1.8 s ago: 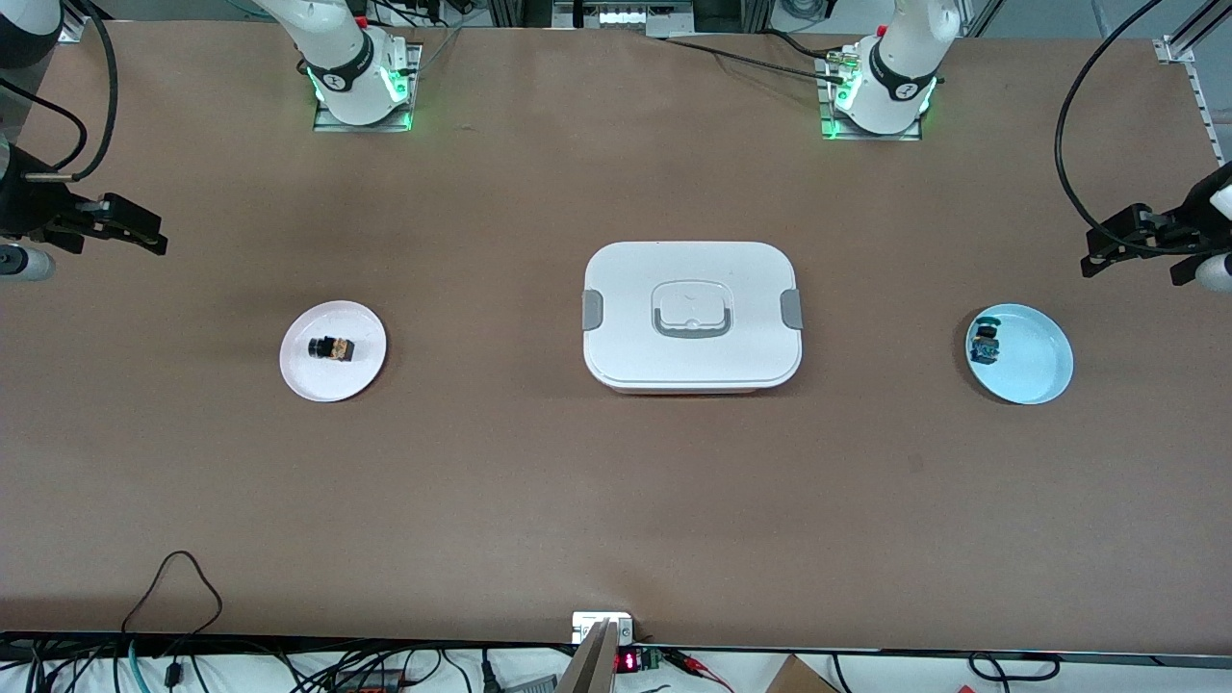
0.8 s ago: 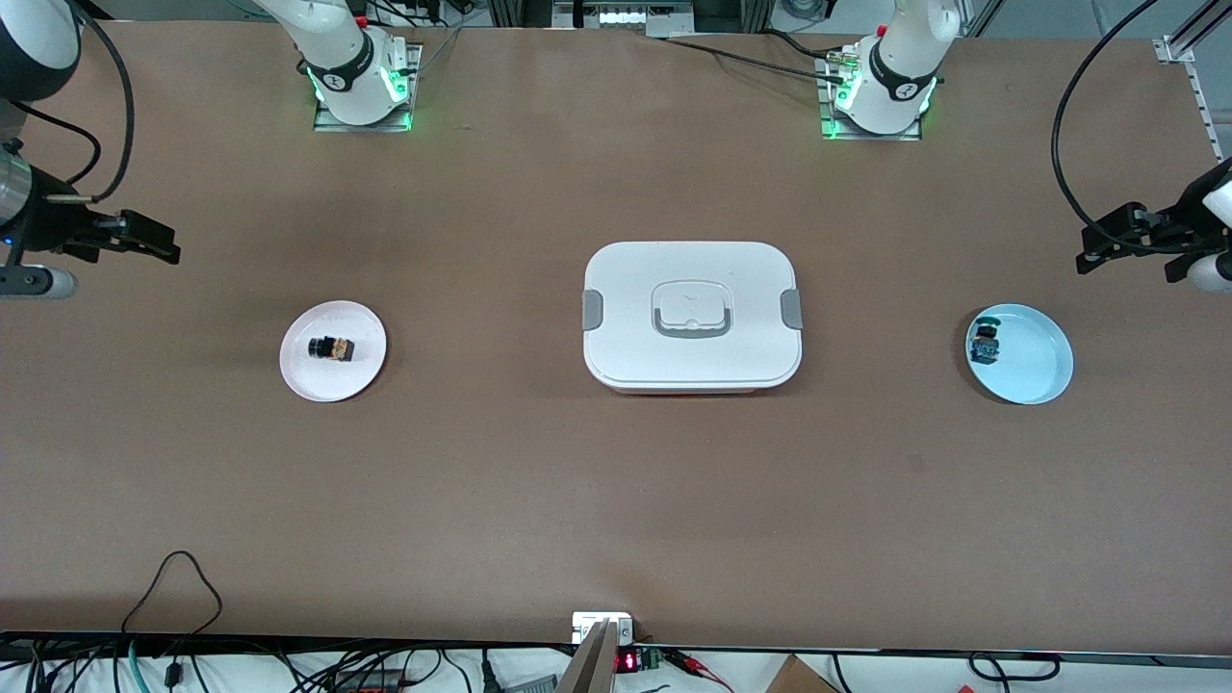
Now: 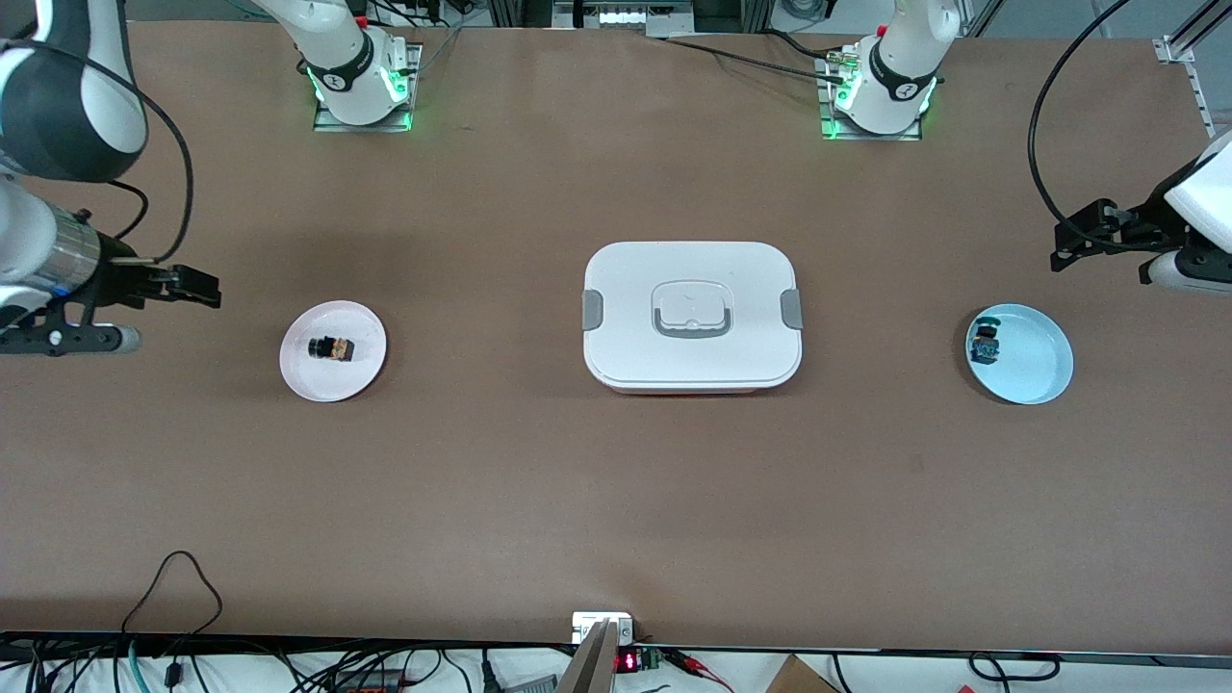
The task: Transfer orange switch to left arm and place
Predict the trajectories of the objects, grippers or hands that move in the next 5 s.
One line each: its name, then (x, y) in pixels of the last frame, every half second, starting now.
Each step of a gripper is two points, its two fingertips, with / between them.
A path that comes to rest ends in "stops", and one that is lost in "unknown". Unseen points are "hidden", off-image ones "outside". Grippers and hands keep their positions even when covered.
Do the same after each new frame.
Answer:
robot's right gripper: (145, 301)/(214, 300) (183, 327)/(249, 324) (217, 342)/(278, 339) (253, 339)/(308, 336) (272, 340)/(325, 337) (282, 345)/(334, 342) (289, 350)/(340, 347) (296, 351)/(346, 348) (302, 351)/(351, 348) (306, 348)/(354, 345) (313, 348)/(350, 346)

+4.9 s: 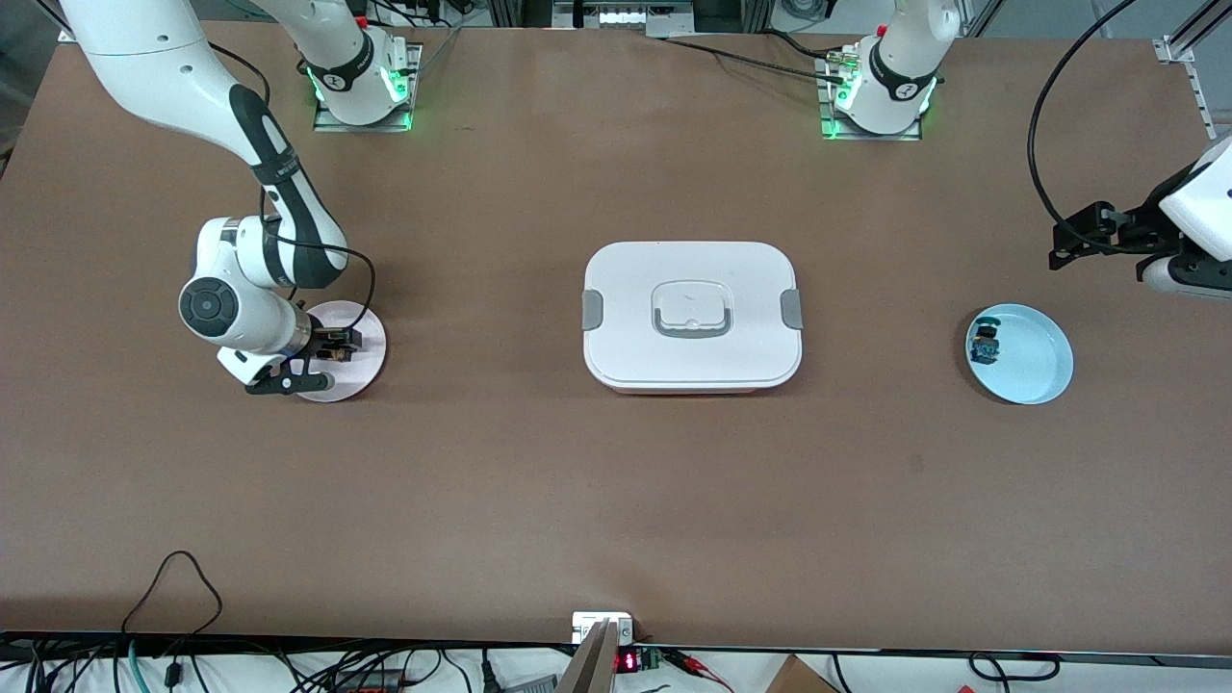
orange and black switch: (331, 348) (323, 348) (316, 350) (308, 355) (316, 355) (372, 339) (449, 314) (540, 283) (631, 252) (667, 244) (679, 241)
robot's left gripper: (1054, 263)/(1135, 274) (1058, 263)/(1139, 274) (1060, 263)/(1142, 274) (1039, 275)/(1119, 287) (1033, 261)/(1110, 276) (1003, 231)/(1049, 250) (929, 233)/(933, 239) (791, 252)/(795, 254) (715, 249)/(720, 249) (686, 242)/(693, 242) (663, 241)/(671, 241)
robot's right gripper: (313, 348)/(350, 346) (308, 353)/(345, 351) (295, 346)/(336, 343) (285, 363)/(328, 352) (304, 370)/(345, 348) (354, 362)/(389, 322) (455, 339)/(477, 284) (579, 307)/(586, 246) (650, 284)/(652, 221) (681, 273)/(682, 210) (697, 272)/(700, 209)

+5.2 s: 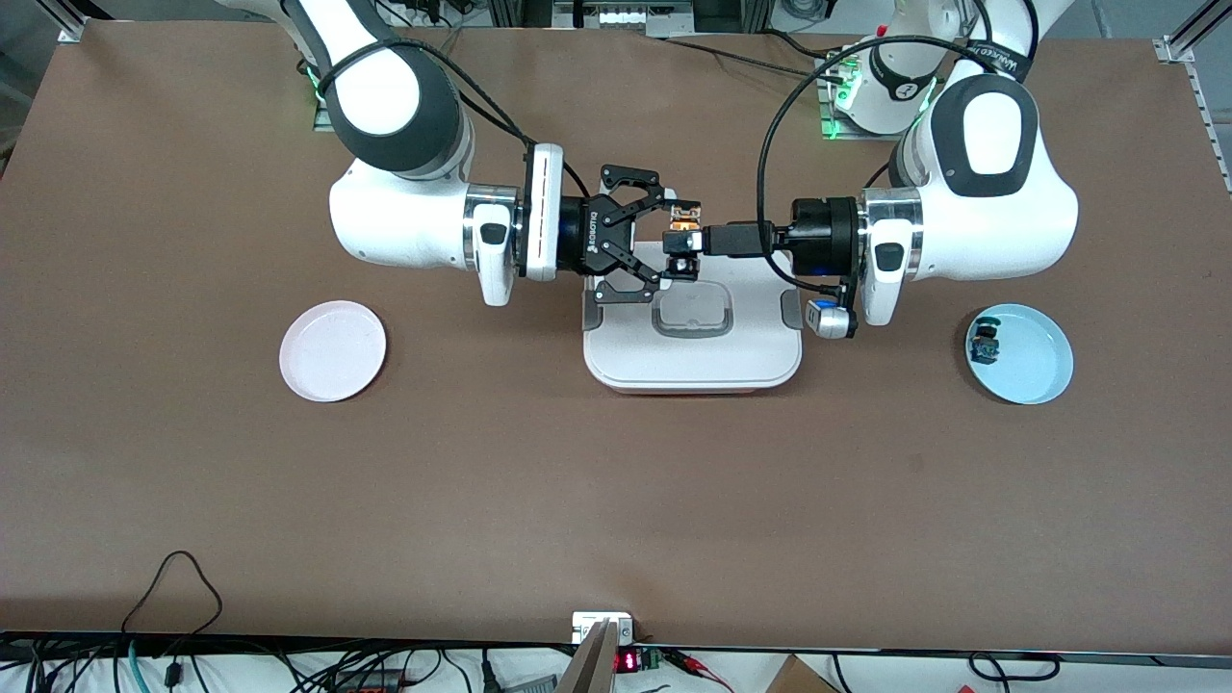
orange and black switch: (681, 241) (681, 244) (684, 244) (738, 245) (824, 251) (915, 264) (1005, 278) (1046, 299) (1037, 328) (1030, 349) (1031, 350)
robot's left gripper: (665, 242)/(672, 242) (665, 247)/(670, 246) (666, 248)/(670, 248) (691, 246)/(695, 247) (832, 245)/(841, 248) (941, 238)/(962, 239) (1026, 265)/(1054, 262) (1039, 313)/(1065, 311) (1032, 339)/(1057, 339) (1023, 352)/(1046, 352) (1023, 360)/(1073, 361)
robot's right gripper: (696, 273)/(700, 210) (695, 276)/(698, 213) (694, 279)/(698, 213) (686, 287)/(693, 202) (641, 302)/(644, 216) (545, 333)/(545, 250) (476, 340)/(480, 264) (400, 340)/(419, 280) (352, 328)/(391, 293) (280, 292)/(342, 282) (144, 281)/(214, 283)

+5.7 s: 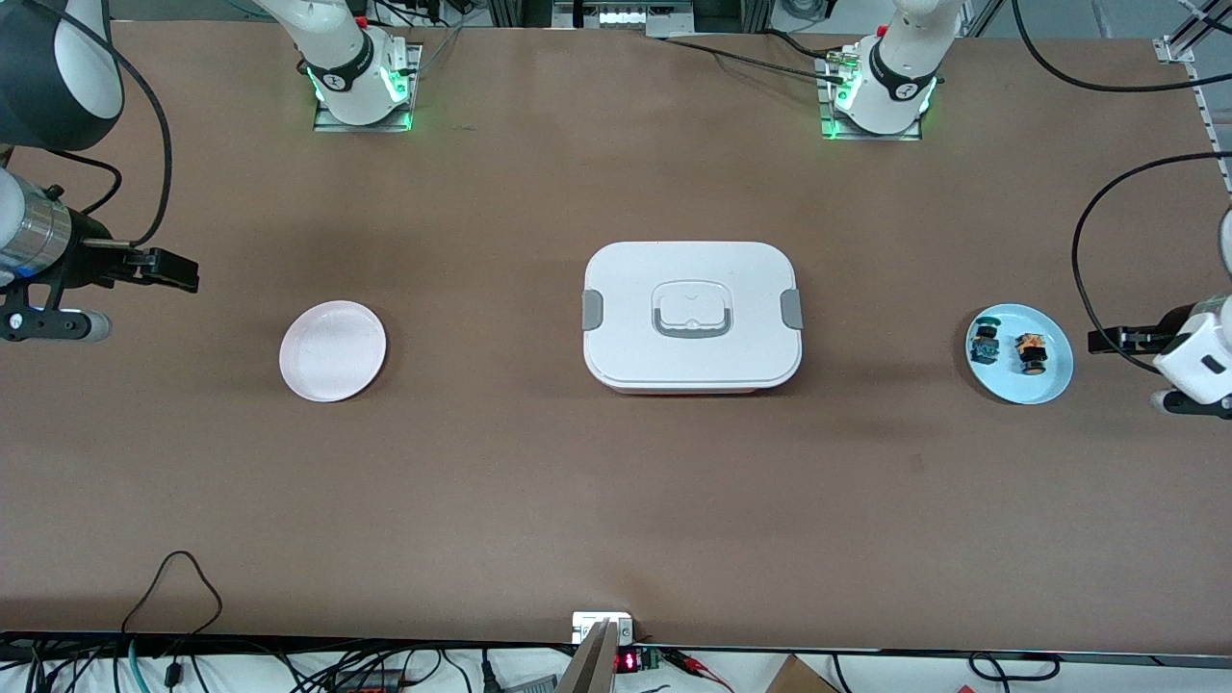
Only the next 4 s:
robot's left gripper: (1095, 347)/(1166, 348) (1065, 328)/(1142, 340) (1077, 283)/(1154, 288) (1074, 258)/(1148, 262) (1071, 245)/(1145, 248) (1074, 243)/(1148, 246) (1087, 241)/(1163, 244) stops

